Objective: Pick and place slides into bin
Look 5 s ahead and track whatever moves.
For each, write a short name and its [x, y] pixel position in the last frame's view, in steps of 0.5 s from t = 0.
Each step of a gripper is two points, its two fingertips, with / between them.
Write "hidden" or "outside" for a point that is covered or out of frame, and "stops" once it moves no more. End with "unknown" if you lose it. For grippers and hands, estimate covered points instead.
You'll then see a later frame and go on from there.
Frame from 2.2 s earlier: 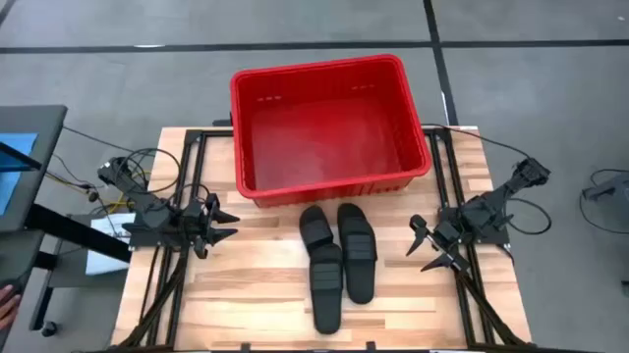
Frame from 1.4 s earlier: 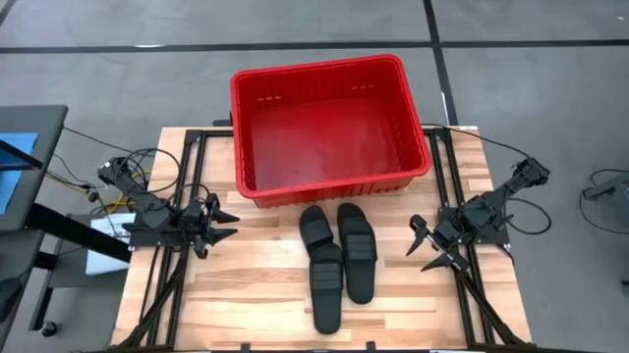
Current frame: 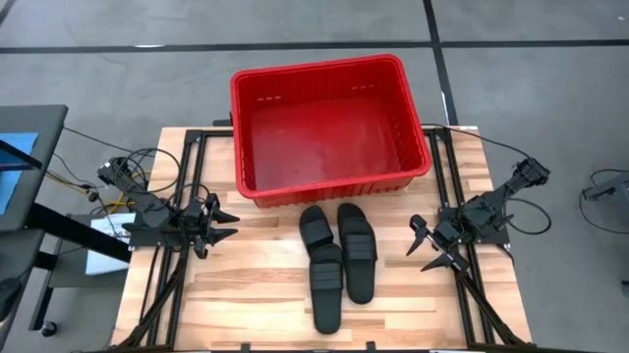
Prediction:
robot's left gripper: [240, 221]/[238, 231] [240, 221]/[238, 231] [240, 219]/[238, 229] [238, 215]/[236, 222] [220, 207]/[213, 218] [265, 226]/[265, 241] [317, 247]/[318, 262] [341, 269]/[344, 283] [326, 279]/[328, 293] [319, 289]/[319, 303] [323, 292]/[324, 306]

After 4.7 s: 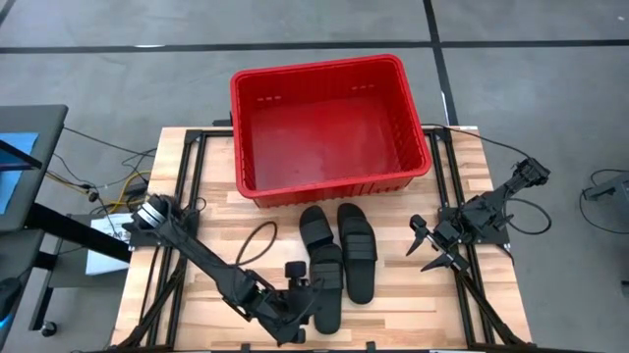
large black slide sandal: [326, 288] [326, 288] [326, 288] [326, 288] [326, 288] [326, 288] [327, 288] [327, 289] [327, 298] [325, 309] [321, 311]
robot's left gripper: [322, 294]/[322, 308] [321, 291]/[321, 304] [319, 286]/[319, 298] [319, 284]/[318, 296] [320, 285]/[318, 297] [323, 280]/[321, 291] [324, 271]/[324, 282] [325, 276]/[325, 278] [325, 283]/[325, 283] [323, 291]/[323, 291] [320, 291]/[320, 291]

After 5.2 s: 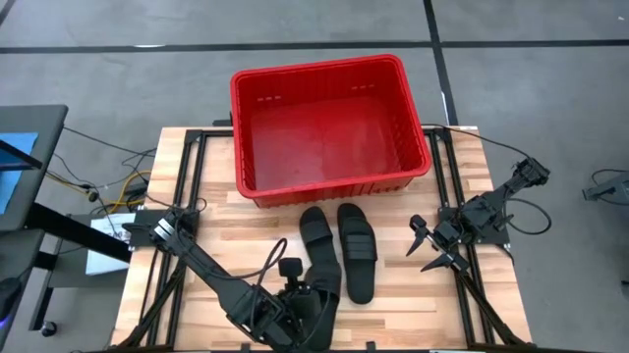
large black slide sandal: [319, 311] [315, 285] [312, 259] [313, 216] [294, 171] [281, 144] [282, 132] [283, 132] [283, 132] [276, 137] [276, 140]
robot's left gripper: [318, 286]/[318, 286] [308, 268]/[308, 268] [306, 238]/[306, 238] [307, 199]/[307, 199] [284, 154]/[284, 154] [279, 123]/[279, 123] [282, 109]/[282, 109] [277, 109]/[277, 109] [281, 123]/[281, 123] [274, 129]/[274, 129] [274, 129]/[274, 129]

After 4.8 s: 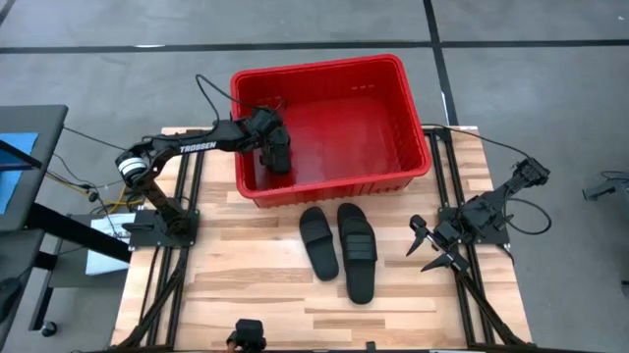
robot's left gripper: [275, 130]/[275, 130] [274, 129]/[274, 130] [273, 126]/[274, 131] [275, 118]/[277, 127] [272, 85]/[279, 94] [259, 119]/[261, 131] [276, 158]/[276, 170] [275, 169]/[276, 182] [274, 164]/[276, 177] stops
robot's right gripper: [420, 271]/[406, 257] [420, 271]/[406, 257] [420, 271]/[406, 257] [420, 271]/[406, 257] [420, 271]/[406, 257] [420, 271]/[406, 257] [420, 271]/[407, 256] [420, 271]/[407, 256] [420, 261]/[407, 253] [458, 227]/[440, 211] [484, 205]/[465, 188]

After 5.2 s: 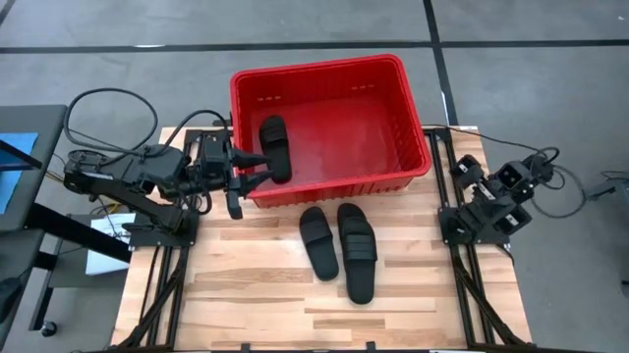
large black slide sandal: [359, 260] [359, 260] [359, 260] [359, 259] [359, 259] [360, 257] [360, 256] [357, 255] [354, 255] [354, 253] [353, 245]
robot's left gripper: [272, 158]/[275, 170] [273, 158]/[276, 169] [272, 168]/[275, 179] [271, 179]/[272, 191] [271, 180]/[272, 193] [271, 181]/[272, 194] [271, 184]/[272, 197] [271, 184]/[272, 197] [271, 185]/[272, 198] [271, 185]/[272, 198] [279, 193]/[280, 205]
robot's right gripper: [476, 204]/[459, 185] [423, 220]/[418, 199] [408, 245]/[407, 226] [384, 255]/[391, 239] [371, 267]/[380, 252] [366, 261]/[375, 247] [366, 255]/[375, 241] [363, 248]/[372, 235] [363, 242]/[364, 241] [366, 248]/[366, 247] [364, 230]/[364, 230]

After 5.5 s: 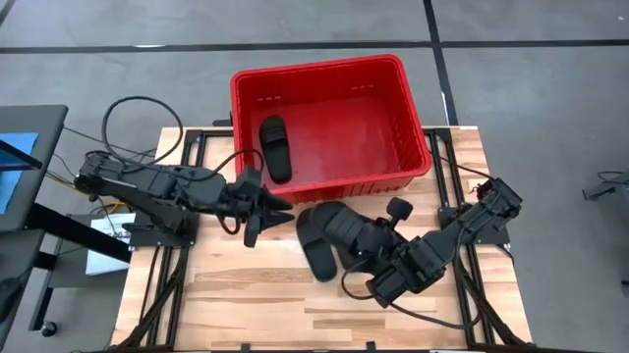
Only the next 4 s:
large black slide sandal: [353, 236] [354, 236] [353, 231] [352, 228] [352, 227] [354, 229] [355, 229] [350, 223] [339, 208]
robot's left gripper: [293, 207]/[294, 216] [294, 198]/[299, 206] [306, 203]/[314, 208] [311, 210]/[319, 213] [325, 216]/[328, 219] [329, 217]/[330, 218] [329, 218]/[330, 219] [328, 209]/[329, 210] [314, 193]/[314, 194]
robot's right gripper: [361, 217]/[361, 217] [362, 221]/[362, 221] [361, 215]/[361, 215] [360, 212]/[360, 212] [360, 210]/[360, 210] [360, 211]/[360, 210] [361, 215]/[362, 204] [368, 219]/[367, 204] [371, 220]/[370, 207]

